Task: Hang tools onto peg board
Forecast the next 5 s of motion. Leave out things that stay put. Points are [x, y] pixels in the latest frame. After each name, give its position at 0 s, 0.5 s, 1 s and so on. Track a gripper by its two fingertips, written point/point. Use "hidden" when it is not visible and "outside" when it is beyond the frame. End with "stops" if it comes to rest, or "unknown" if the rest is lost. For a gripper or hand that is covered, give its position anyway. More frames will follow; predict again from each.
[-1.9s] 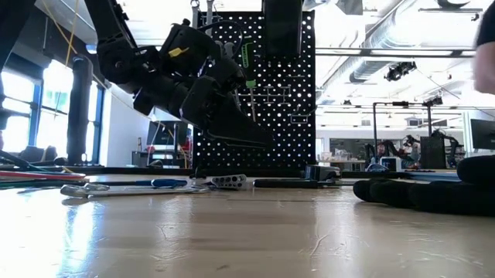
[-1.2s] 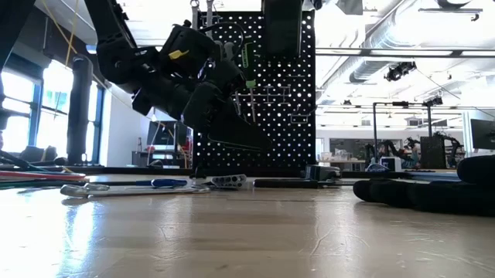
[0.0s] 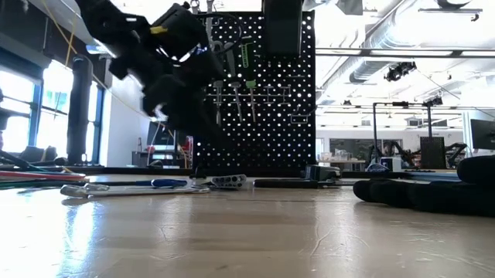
blue-handled hacksaw: [141, 184] [141, 184] [141, 184] [141, 184] [141, 184] [141, 184] [142, 184] [142, 178] [146, 160] [158, 110] [163, 58]
robot's left gripper: [232, 146]/[225, 145] [188, 164]/[174, 163] [179, 167]/[163, 166] [161, 173]/[144, 175] [161, 173]/[149, 177] [151, 186]/[144, 186] [151, 187]/[146, 189] [157, 190]/[156, 190] [170, 167]/[170, 167] [180, 113]/[180, 113] [187, 57]/[187, 57]
robot's right gripper: outside outside [369, 3]/[366, 17] [345, 62]/[337, 78] [338, 93]/[333, 106] [331, 108]/[325, 120] [324, 103]/[318, 115] [321, 104]/[317, 115] [318, 96]/[315, 108] [314, 64]/[307, 73] [288, 5]/[280, 7]

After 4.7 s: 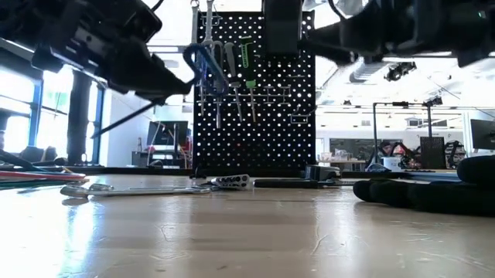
blue-handled hacksaw: [162, 83] [164, 42] [166, 25] [166, 24] [166, 24] [189, 50] [246, 6] [291, 5] [321, 12] [324, 15] [317, 14]
robot's left gripper: [186, 90]/[186, 90] [184, 41]/[184, 41] [184, 14]/[184, 14] [179, 9]/[179, 9] [182, 12]/[181, 11] [193, 27]/[188, 22] [205, 60]/[195, 49] [208, 79]/[200, 72] [207, 84]/[199, 78] stops
robot's right gripper: [308, 38]/[299, 46] outside outside outside [209, 0]/[208, 1] [220, 20]/[220, 20] [263, 12]/[263, 13] [316, 9]/[315, 9] [348, 3]/[349, 3] outside [344, 23]/[345, 24]

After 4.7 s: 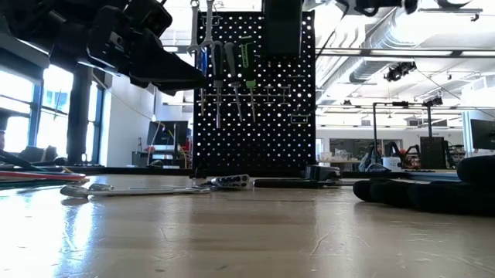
blue-handled hacksaw: [323, 15] [312, 13] [301, 11] [294, 9] hidden hidden hidden hidden hidden hidden [298, 4]
robot's left gripper: [208, 82]/[201, 76] [207, 86]/[200, 80] [210, 93]/[204, 88] [209, 98]/[204, 92] [208, 101]/[203, 96] [208, 100]/[203, 95] [207, 100]/[202, 95] [206, 102]/[201, 97] [204, 106]/[198, 101] [195, 122]/[189, 117] [183, 134]/[174, 128]
robot's right gripper: [356, 3]/[356, 4] [342, 30]/[342, 30] [326, 23]/[326, 23] [306, 18]/[306, 18] outside outside outside outside outside outside outside

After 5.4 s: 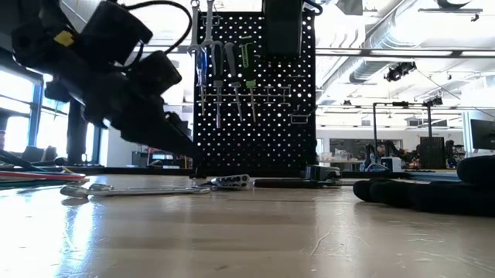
hex key set in grey holder: [230, 181] [230, 181] [230, 181] [230, 181] [232, 181] [236, 181] [237, 179] [238, 177] [243, 181] [244, 181] [244, 174]
smaller silver wrench: [150, 188] [150, 188] [150, 188] [150, 188] [155, 188] [166, 188] [174, 188] [178, 187] [183, 187] [180, 187] [189, 187]
robot's left gripper: [199, 154]/[193, 151] [208, 155]/[200, 157] [209, 153]/[196, 161] [211, 155]/[199, 166] [219, 157]/[206, 169] [230, 174]/[217, 189] [229, 176]/[217, 189] [229, 177]/[221, 188] [229, 180]/[228, 181] [232, 174]/[225, 183] [241, 183]/[232, 195]
robot's right gripper: outside outside/[351, 1] [338, 23]/[331, 41] [286, 77]/[283, 95] [258, 144]/[260, 153] [258, 148]/[261, 154] [246, 179]/[246, 183] [229, 155]/[229, 160] [250, 154]/[249, 159] [281, 174]/[280, 174] [257, 193]/[258, 193]

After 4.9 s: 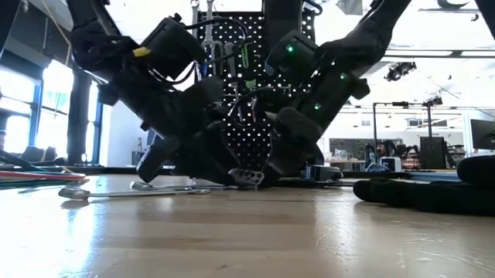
hex key set in grey holder: [244, 178] [245, 163] [238, 162] hidden hidden hidden hidden hidden hidden hidden hidden
smaller silver wrench: [184, 187] [207, 188] [204, 187] stops
robot's left gripper: [236, 176]/[227, 188] [254, 189]/[249, 198] [249, 166]/[247, 170] [251, 33]/[251, 34] outside outside outside outside outside outside outside
robot's right gripper: [260, 191]/[260, 191] [255, 191]/[255, 192] [269, 183]/[270, 183] [287, 116]/[287, 118] [296, 111]/[296, 112] [301, 108]/[301, 110] [304, 106]/[304, 108] stops

